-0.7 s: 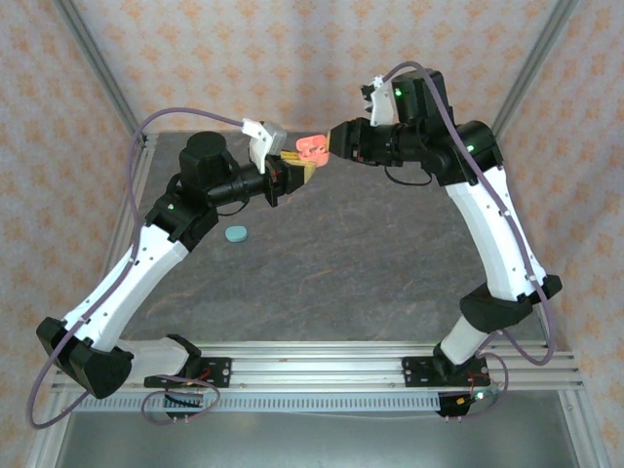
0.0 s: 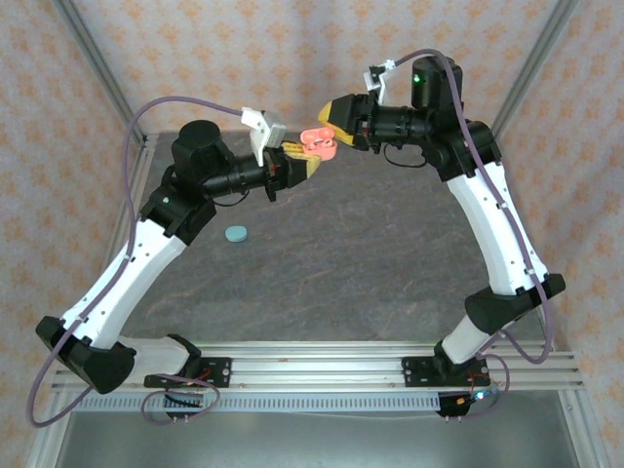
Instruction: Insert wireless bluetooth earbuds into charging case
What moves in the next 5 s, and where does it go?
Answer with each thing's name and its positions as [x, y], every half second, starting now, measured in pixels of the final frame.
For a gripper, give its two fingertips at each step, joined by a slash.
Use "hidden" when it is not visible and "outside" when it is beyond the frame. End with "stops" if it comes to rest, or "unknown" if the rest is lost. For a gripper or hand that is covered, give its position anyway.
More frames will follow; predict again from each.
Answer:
pink earbud charging case: [319, 144] [321, 142] [326, 147] [331, 155] [334, 156] [333, 165] [331, 216] [320, 243] [307, 240] stops
robot's left gripper: [315, 154]/[317, 158] [318, 150]/[321, 154] [324, 158]/[326, 162] [329, 162]/[331, 166] [329, 157]/[331, 160] [328, 165]/[330, 168] [324, 225]/[326, 227] [315, 248]/[318, 249] [284, 216]/[305, 223] [214, 179]/[249, 187] [187, 204]/[222, 203]
robot's right gripper: [317, 124]/[323, 128] [316, 125]/[319, 128] [325, 137]/[330, 138] [336, 152]/[344, 151] [336, 159]/[350, 156] [367, 137]/[387, 141] [382, 174]/[400, 186] [400, 205]/[434, 214] [440, 222]/[478, 230] [443, 222]/[479, 228] [430, 223]/[464, 229]

